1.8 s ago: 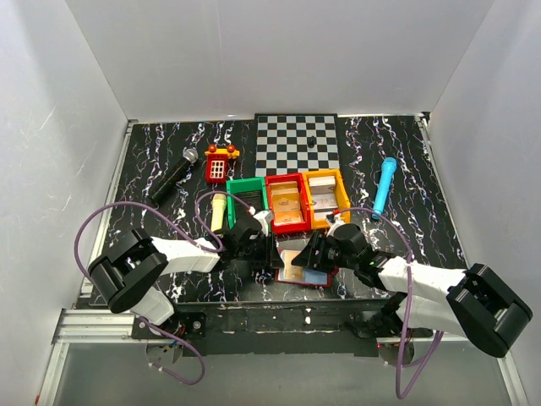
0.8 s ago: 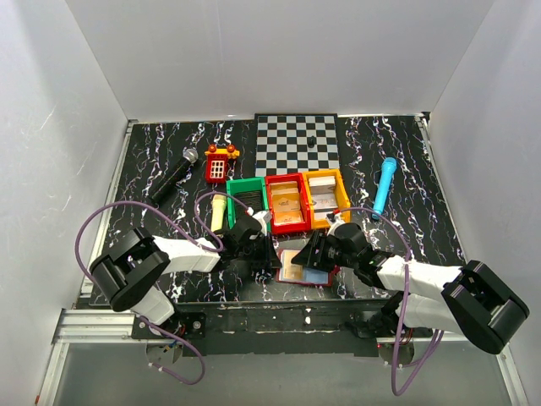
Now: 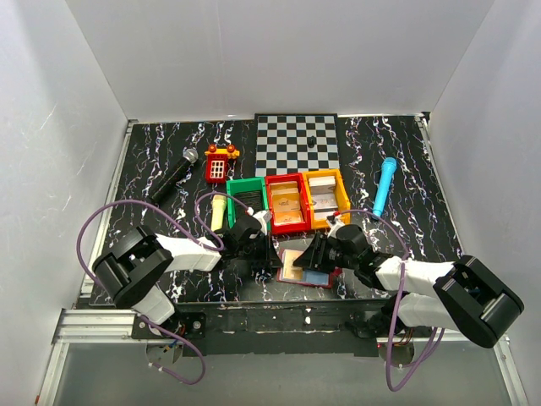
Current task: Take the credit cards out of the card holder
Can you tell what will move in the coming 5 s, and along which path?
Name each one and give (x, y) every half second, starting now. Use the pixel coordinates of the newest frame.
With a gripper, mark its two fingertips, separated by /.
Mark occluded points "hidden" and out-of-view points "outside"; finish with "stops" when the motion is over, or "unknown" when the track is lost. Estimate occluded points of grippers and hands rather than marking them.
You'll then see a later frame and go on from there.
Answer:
red card holder: (306, 268) (304, 269) (303, 270) (302, 270) (302, 270) (303, 270) (303, 272) (299, 269) (294, 264) stops
robot's left gripper: (283, 265)/(283, 265) (281, 265)/(282, 265) (276, 261)/(282, 261) (282, 262)/(283, 262) (283, 263)/(283, 263) (285, 261)/(285, 261) (286, 260)/(286, 260) (285, 261)/(285, 261) (276, 269)/(276, 269) (272, 269)/(272, 269) (270, 265)/(272, 265)
robot's right gripper: (294, 262)/(302, 264) (296, 263)/(302, 265) (295, 263)/(301, 266) (294, 263)/(301, 266) (294, 263)/(301, 266) (295, 262)/(303, 266) (297, 265)/(303, 267) (296, 264)/(302, 268) (287, 254)/(294, 257) stops

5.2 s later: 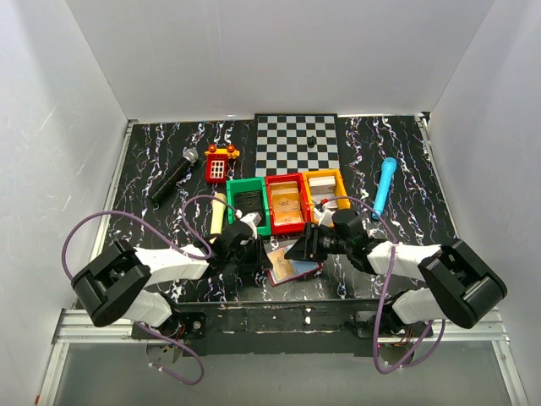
gold credit card: (282, 265) (285, 263) (287, 262) (287, 261) (287, 261) (287, 261) (287, 261) (287, 262) (289, 262) stops

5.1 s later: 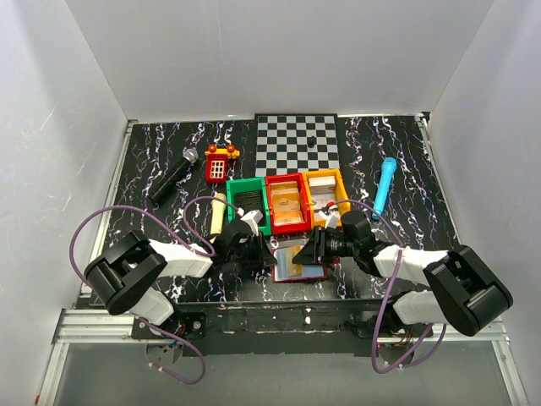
red card holder: (298, 263) (298, 265) (298, 265) (294, 265) (291, 266) stops
gold credit card: (293, 261) (294, 262) (295, 263) (299, 262) (304, 258) (308, 248) (298, 274) (295, 280) (293, 277) (290, 268) (290, 265)
robot's left gripper: (276, 262)/(276, 262) (275, 262)/(275, 262) (275, 262)/(275, 262) (272, 262)/(272, 262) (267, 262)/(273, 262) (263, 235)/(276, 237) (273, 240)/(279, 256) (280, 265)/(280, 274) (283, 275)/(283, 275) (280, 263)/(280, 263) (280, 262)/(280, 262)
robot's right gripper: (293, 259)/(297, 260) (296, 261)/(297, 262) (299, 263)/(299, 263) (303, 263)/(303, 263) (309, 261)/(309, 261) (315, 240)/(315, 240) (303, 275)/(303, 275) (298, 280)/(298, 280) (296, 277)/(298, 272) (294, 266)/(302, 245) (293, 259)/(297, 250)

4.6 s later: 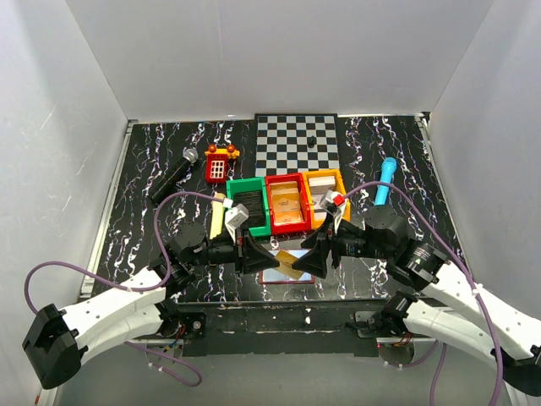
gold credit card: (289, 265) (291, 266) (292, 266) (294, 251) (296, 217) (298, 204) (295, 206) (291, 203) (288, 200) (288, 207) (287, 208)
robot's left gripper: (280, 262)/(280, 262) (280, 262)/(280, 262) (280, 264)/(280, 264) (278, 253)/(281, 265) (250, 227)/(265, 241) (243, 229)/(260, 241) (242, 233)/(261, 245) (243, 236)/(262, 247) (245, 239)/(264, 250) stops
robot's right gripper: (292, 264)/(301, 244) (292, 259)/(296, 251) (293, 258)/(296, 252) (294, 253)/(294, 253) (303, 202)/(303, 202) (296, 202)/(296, 202) (292, 202)/(292, 202) (288, 199)/(288, 199) (283, 198)/(283, 198) (284, 207)/(284, 207) (283, 207)/(283, 207)

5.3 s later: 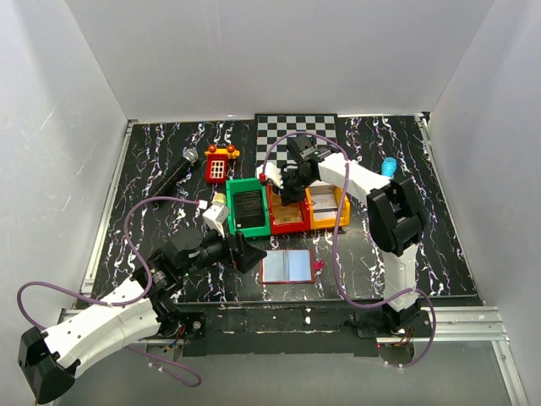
robot's left gripper: (247, 242)/(266, 252) (247, 242)/(266, 253) (247, 242)/(266, 253) (247, 242)/(267, 252) (248, 243)/(267, 254) (248, 243)/(267, 254) (243, 242)/(263, 246) (253, 250)/(270, 252) (262, 259)/(276, 259) (263, 264)/(277, 262) (271, 266)/(284, 265)
robot's right gripper: (283, 204)/(283, 204) (283, 202)/(283, 202) (283, 200)/(283, 200) (283, 198)/(283, 198) (283, 197)/(283, 195) (284, 189)/(284, 187) (282, 169)/(301, 155) (305, 245)/(330, 241) (321, 257)/(334, 257) (321, 262)/(321, 262) (323, 268)/(323, 268)

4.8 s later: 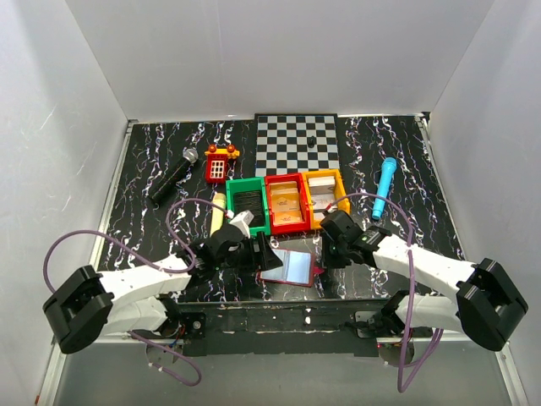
robot's left gripper: (267, 265)/(282, 263) (266, 265)/(282, 264) (265, 267)/(282, 266) (275, 269)/(290, 269) (285, 272)/(299, 275) (284, 264)/(299, 267) (261, 261)/(276, 262) (253, 264)/(268, 264) (251, 265)/(266, 265) (252, 268)/(267, 269) (254, 269)/(269, 270)
robot's right gripper: (322, 265)/(322, 265) (322, 268)/(322, 268) (322, 268)/(322, 268) (321, 269)/(321, 269) (321, 269)/(321, 269) (326, 267)/(334, 266) (302, 261)/(312, 260) (282, 259)/(293, 259) (280, 263)/(291, 262) (282, 264)/(293, 263) (277, 265)/(287, 263)

